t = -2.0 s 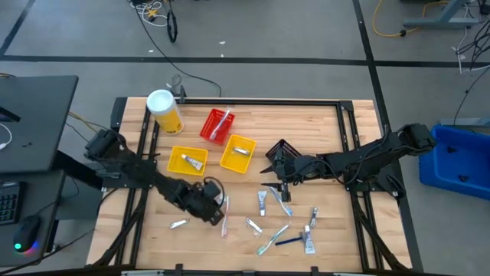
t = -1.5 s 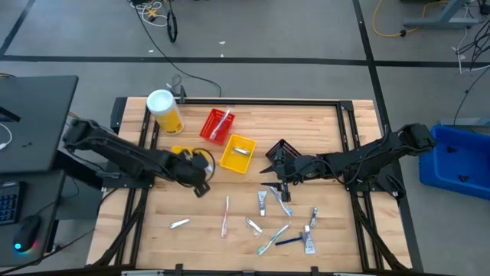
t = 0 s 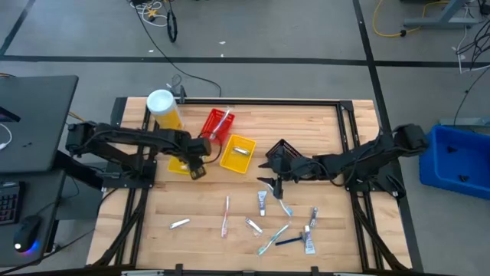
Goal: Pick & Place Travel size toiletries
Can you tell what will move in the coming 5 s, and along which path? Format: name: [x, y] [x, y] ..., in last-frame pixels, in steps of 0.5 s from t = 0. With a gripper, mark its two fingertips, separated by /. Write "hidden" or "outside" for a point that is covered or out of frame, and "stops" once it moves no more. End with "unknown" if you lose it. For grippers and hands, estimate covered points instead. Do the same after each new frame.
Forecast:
pink wrapped toothbrush: [225, 217] [225, 217] [225, 217] [225, 217] [218, 207] [218, 201] [216, 177] [215, 156] [216, 137] [216, 125] [217, 124]
robot's left gripper: [198, 158]/[201, 163] [211, 177]/[215, 181] [225, 198]/[228, 202] [224, 197]/[229, 202] [226, 195]/[228, 199] [229, 193]/[230, 194] [227, 164]/[228, 165] [225, 119]/[226, 119] [224, 105]/[225, 105] [217, 109]/[219, 110] [219, 111]/[224, 113]

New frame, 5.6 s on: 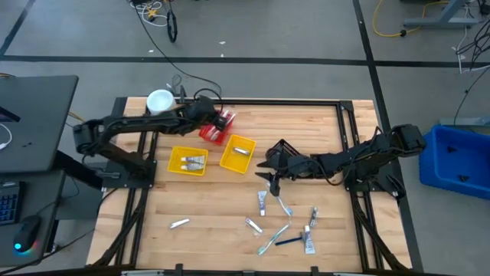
silver nail clipper: [179, 224] [179, 224] [179, 224] [179, 224] [179, 224] [179, 224] [179, 224] hidden hidden hidden [194, 214]
robot's left gripper: [215, 110]/[220, 113] [228, 146]/[230, 150] [231, 164]/[233, 169] [236, 167]/[238, 174] [238, 171]/[239, 178] [231, 199]/[231, 206] [188, 212]/[190, 221] [177, 219]/[179, 229] [176, 221]/[177, 228] [177, 223]/[178, 225] [190, 216]/[191, 218]
robot's right gripper: [255, 173]/[257, 166] [258, 178]/[259, 170] [264, 199]/[263, 187] [272, 206]/[270, 196] stops

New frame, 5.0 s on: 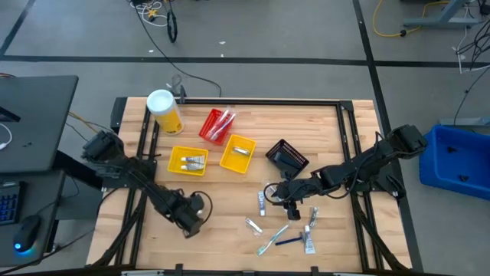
silver nail clipper: [194, 214] hidden hidden hidden [237, 158] hidden hidden [237, 159] stops
robot's left gripper: [190, 216]/[191, 218] [225, 177]/[227, 179] [242, 155]/[243, 157] [234, 155]/[234, 157] [238, 154]/[238, 159] [239, 153]/[238, 161] [238, 163]/[237, 169] [238, 179]/[237, 186] [241, 180]/[241, 187] stops
robot's right gripper: [273, 205]/[272, 197] [272, 205]/[271, 197] [271, 205]/[270, 197] [270, 203]/[269, 196] [270, 204]/[268, 196] [270, 203]/[269, 196] [288, 197]/[288, 191] [297, 198]/[298, 192] [297, 197]/[298, 191] [291, 220]/[289, 213] [292, 246]/[290, 239]

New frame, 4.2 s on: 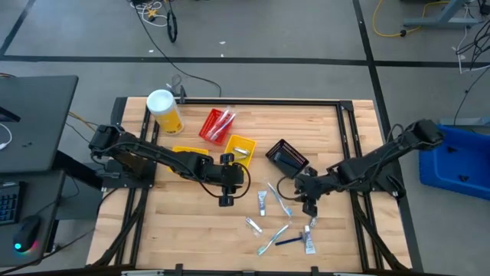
blue razor: [290, 240] [290, 240] [290, 239] [290, 239] [288, 224] [286, 187] [285, 163] stops
robot's left gripper: [241, 180]/[241, 187] [241, 180]/[241, 187] [241, 180]/[242, 187] [242, 180]/[242, 187] [242, 180]/[242, 187] [242, 180]/[242, 187] [242, 180]/[242, 186] [243, 178]/[242, 185] [243, 178]/[242, 185] [244, 178]/[244, 185] [252, 186]/[251, 193]
robot's right gripper: [295, 200]/[295, 194] [293, 232]/[291, 225] [291, 245]/[289, 238] [290, 240]/[289, 237] [287, 234]/[287, 231] [287, 175]/[287, 173] [290, 157]/[291, 156] [287, 159]/[290, 155] [278, 159]/[283, 152] [275, 185]/[276, 176] [278, 201]/[278, 193]

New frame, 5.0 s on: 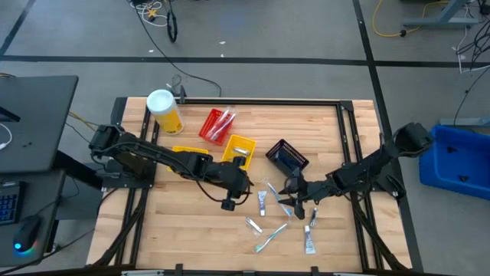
small toothpaste tube: [262, 202] [262, 202] [262, 202] [260, 202] [261, 202] [256, 189] [248, 185] [244, 183] [244, 183] [235, 177] [209, 163]
robot's left gripper: [253, 186]/[251, 193] [253, 189]/[252, 196] [237, 183]/[236, 190] [234, 186]/[233, 193] [234, 185]/[233, 192] [235, 182]/[236, 189] [238, 181]/[239, 188] [240, 182]/[240, 188] [240, 183]/[240, 187] [232, 179]/[233, 183] [199, 163]/[201, 166]
robot's right gripper: [278, 201]/[278, 193] [275, 209]/[273, 200] [264, 210]/[259, 198] [262, 209]/[255, 199] [262, 207]/[258, 202] [254, 192]/[253, 188] [249, 187]/[248, 183] [245, 186]/[244, 181] [245, 186]/[245, 181] [250, 182]/[251, 171] [251, 184]/[252, 170]

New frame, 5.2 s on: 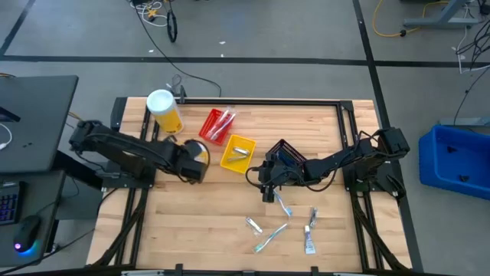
blue wrapped toothbrush: [279, 199] [279, 199] [279, 199] [279, 199] [279, 199] [279, 199] [271, 198] [264, 196] [253, 190] [250, 188] [250, 187]
robot's left gripper: [189, 156]/[191, 159] [184, 166]/[185, 170] [182, 162]/[184, 167] [185, 160]/[188, 167] [211, 159]/[214, 168] [222, 160]/[224, 169] [222, 160]/[224, 169] [241, 173]/[241, 182] [251, 183]/[250, 194] [249, 182]/[249, 190] [249, 184]/[249, 188]
robot's right gripper: [251, 183]/[252, 170] [251, 183]/[252, 172] [251, 184]/[252, 171] [255, 192]/[256, 181] [282, 205]/[283, 197] [278, 202]/[280, 195] [280, 198]/[280, 197] [272, 201]/[272, 200] [261, 192]/[262, 192] [256, 188]/[256, 187] [256, 188]/[256, 187]

